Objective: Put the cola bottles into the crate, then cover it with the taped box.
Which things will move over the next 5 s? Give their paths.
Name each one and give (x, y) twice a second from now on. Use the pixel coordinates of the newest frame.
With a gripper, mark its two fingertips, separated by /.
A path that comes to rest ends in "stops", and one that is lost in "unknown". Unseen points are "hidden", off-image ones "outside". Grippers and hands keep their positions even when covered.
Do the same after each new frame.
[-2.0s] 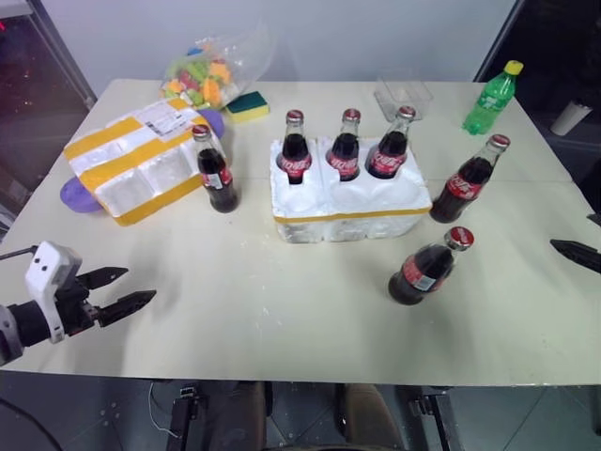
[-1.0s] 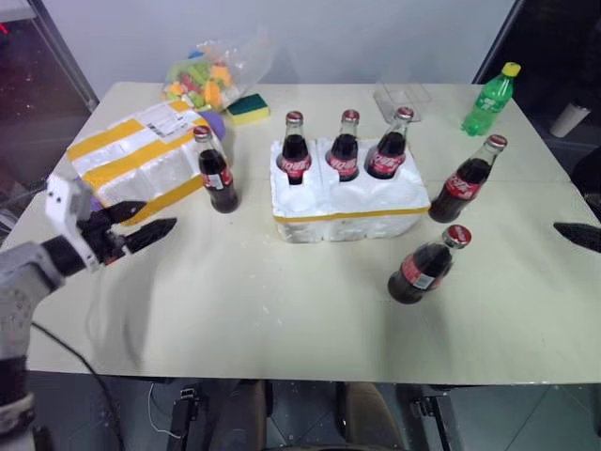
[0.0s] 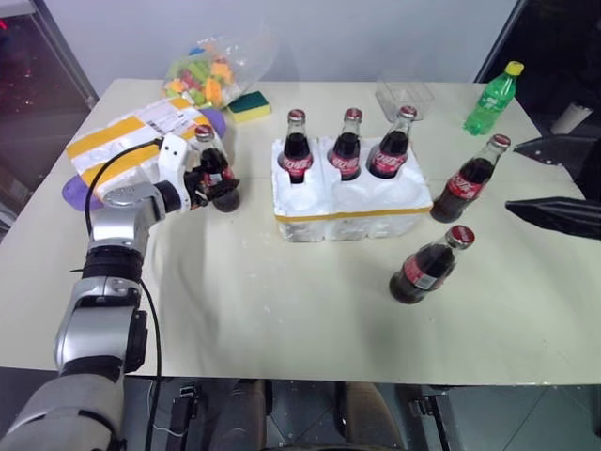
glass cola bottle: (215, 173) (241, 129) (290, 151) (301, 171) (299, 178) (298, 186) stops
glass cola bottle: (426, 269) (426, 269) (426, 269) (426, 269) (426, 269) (426, 269) (445, 223) (435, 158) (362, 152) (357, 175) (353, 182)
left gripper: (212, 167)/(240, 182) (244, 133)/(269, 153) (295, 153)/(310, 181) (304, 177)/(313, 209) (301, 195)/(306, 235) (298, 212)/(299, 261) (298, 209)/(301, 256) (289, 199)/(296, 244) (278, 192)/(289, 235) (277, 185)/(288, 228) (283, 185)/(293, 230)
right gripper: (513, 149)/(504, 205) (508, 160)/(495, 210) (519, 168)/(498, 212) (507, 194)/(480, 230) (481, 228)/(451, 257) (454, 262)/(422, 284) (449, 218)/(415, 241) (423, 158)/(391, 181) (357, 148)/(335, 170) (358, 169)/(333, 195) (393, 161)/(364, 185)

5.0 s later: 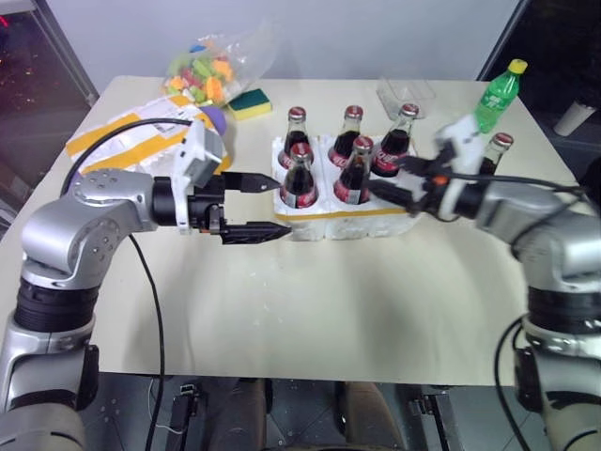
glass cola bottle: (467, 182) (467, 182) (467, 181) (466, 163) (452, 120) (410, 168) (401, 180) stops
white foam box with yellow tape: (146, 160) (146, 160) (146, 160) (146, 160) (146, 160) (146, 160) (146, 160) (146, 160) (146, 160) (139, 142) (176, 62)
left gripper: (283, 185)/(293, 230) (290, 185)/(300, 230) (289, 182)/(300, 227) (285, 179)/(298, 223) (283, 179)/(297, 222) (277, 179)/(291, 221) (218, 174)/(241, 211) (62, 195)/(96, 224) (81, 179)/(107, 206) (78, 173)/(104, 196) (83, 90)/(113, 118)
right gripper: (393, 161)/(364, 185) (475, 187)/(436, 198) (482, 172)/(448, 186) (469, 149)/(439, 163) (447, 110)/(417, 128) (407, 159)/(381, 179) (427, 136)/(395, 157) (430, 170)/(415, 217) (427, 192)/(420, 253) (439, 181)/(423, 238) (444, 189)/(427, 241)

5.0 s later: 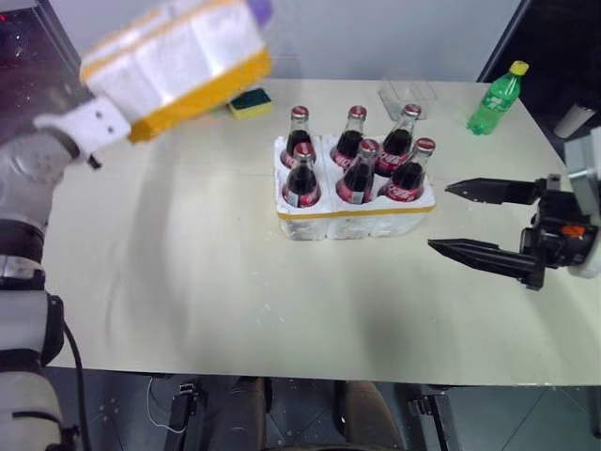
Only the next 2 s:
white foam box with yellow tape: (176, 62) (262, 56) (353, 77) (361, 101) (364, 131)
left gripper: (83, 90)/(113, 118) (153, 79)/(170, 108) (235, 86)/(235, 116) (250, 95)/(250, 123) (261, 100)/(261, 133)
right gripper: (444, 189)/(427, 241) (438, 182)/(417, 230) (435, 171)/(409, 214) stops

